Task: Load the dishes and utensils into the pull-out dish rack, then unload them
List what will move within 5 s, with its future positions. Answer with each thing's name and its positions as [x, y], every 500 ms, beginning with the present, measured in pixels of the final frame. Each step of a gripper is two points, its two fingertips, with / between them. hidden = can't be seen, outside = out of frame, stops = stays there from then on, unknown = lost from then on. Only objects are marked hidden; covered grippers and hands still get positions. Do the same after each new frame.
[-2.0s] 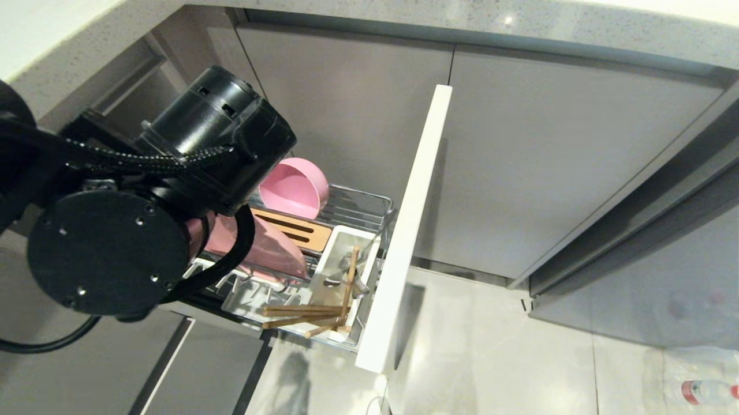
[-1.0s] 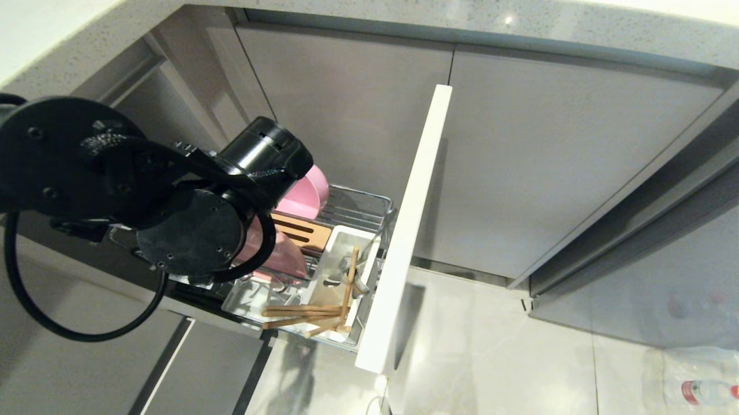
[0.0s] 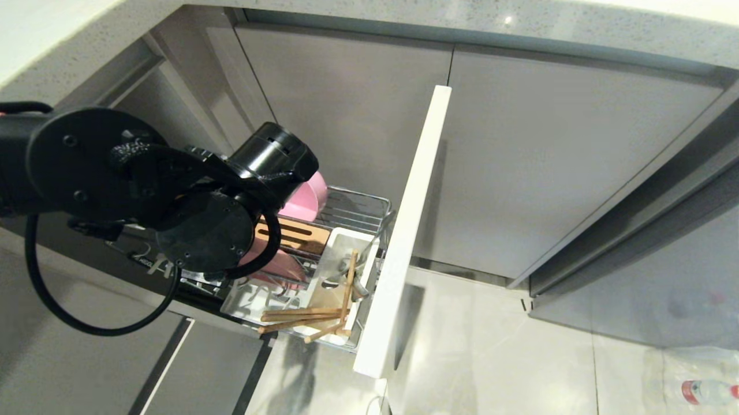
pink plate: [244, 252] [235, 239] [225, 224] [212, 207] [192, 172] [200, 122] [215, 68] hidden hidden hidden hidden
robot's left gripper: [224, 241]/[229, 231] [211, 220]/[217, 209] [188, 184]/[195, 174] [161, 149]/[167, 138] [133, 100]/[138, 85] outside outside outside outside outside outside

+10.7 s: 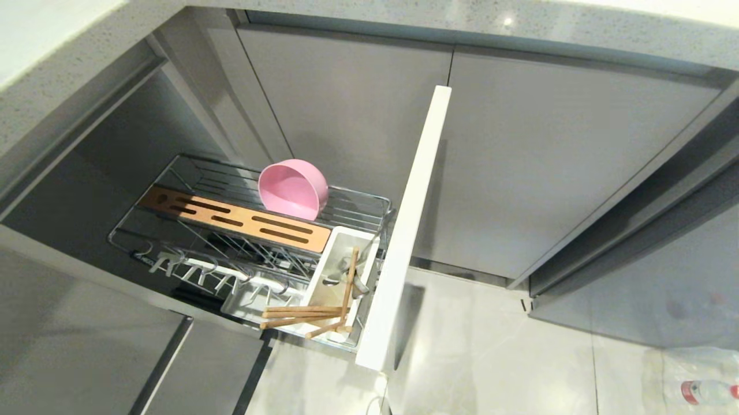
robot's left gripper: outside outside outside [156, 108]/[157, 107] [252, 161]/[253, 160] [280, 177]/[281, 177] [272, 187]/[300, 168] [281, 181]/[323, 150] [277, 185]/[323, 152] [284, 179]/[314, 158] [297, 171]/[302, 167]

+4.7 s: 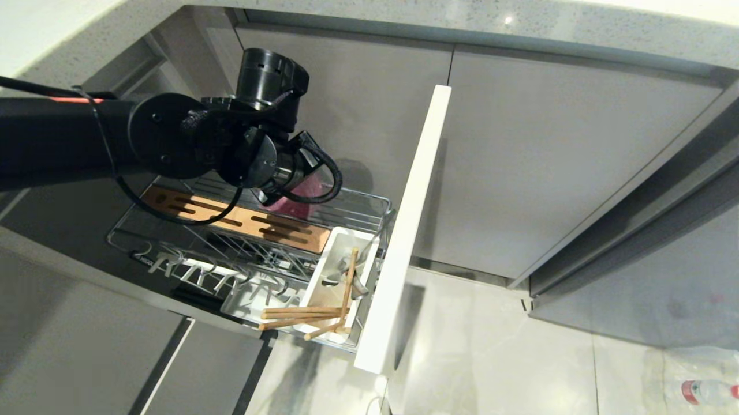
pink bowl: [290, 190] [274, 185] [242, 158] [154, 100] [25, 28] hidden hidden hidden hidden hidden hidden
robot's left gripper: [291, 175]/[307, 163] [296, 169]/[300, 165] [275, 125]/[275, 124] [201, 42]/[202, 41] outside outside outside outside outside outside outside

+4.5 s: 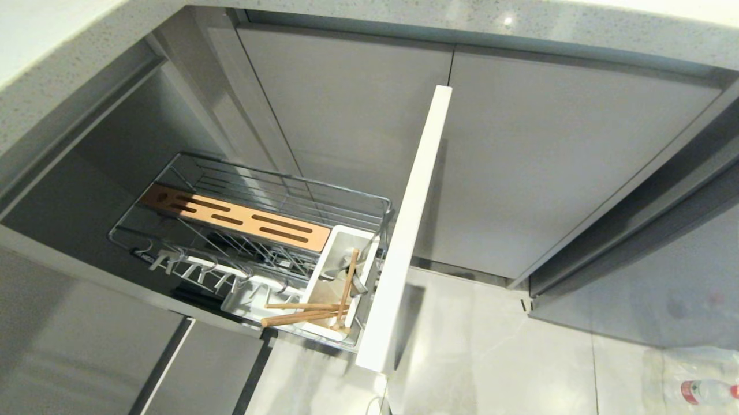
robot's left gripper: outside outside outside outside outside outside outside outside outside [191, 212]/[192, 212] [229, 281]/[230, 281]

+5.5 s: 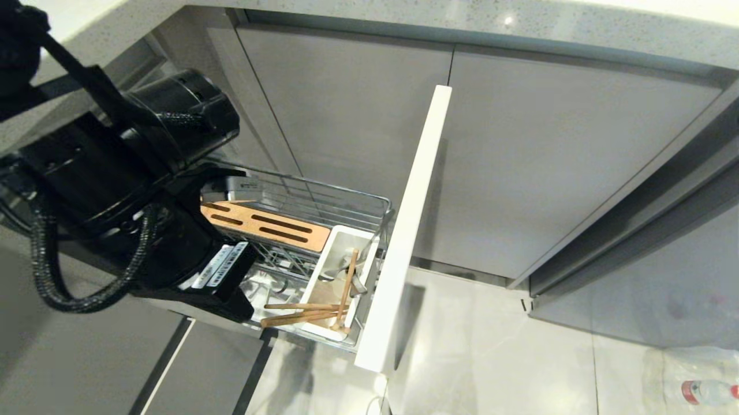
robot's left gripper: [243, 314]/[244, 314] [262, 308]/[267, 309] [247, 307]/[296, 307] [244, 324]/[309, 325] [248, 336]/[317, 338] [257, 336]/[326, 336] [257, 336]/[326, 336] [256, 334]/[325, 334] [263, 333]/[316, 333] [286, 332]/[291, 332] [283, 328]/[288, 328]

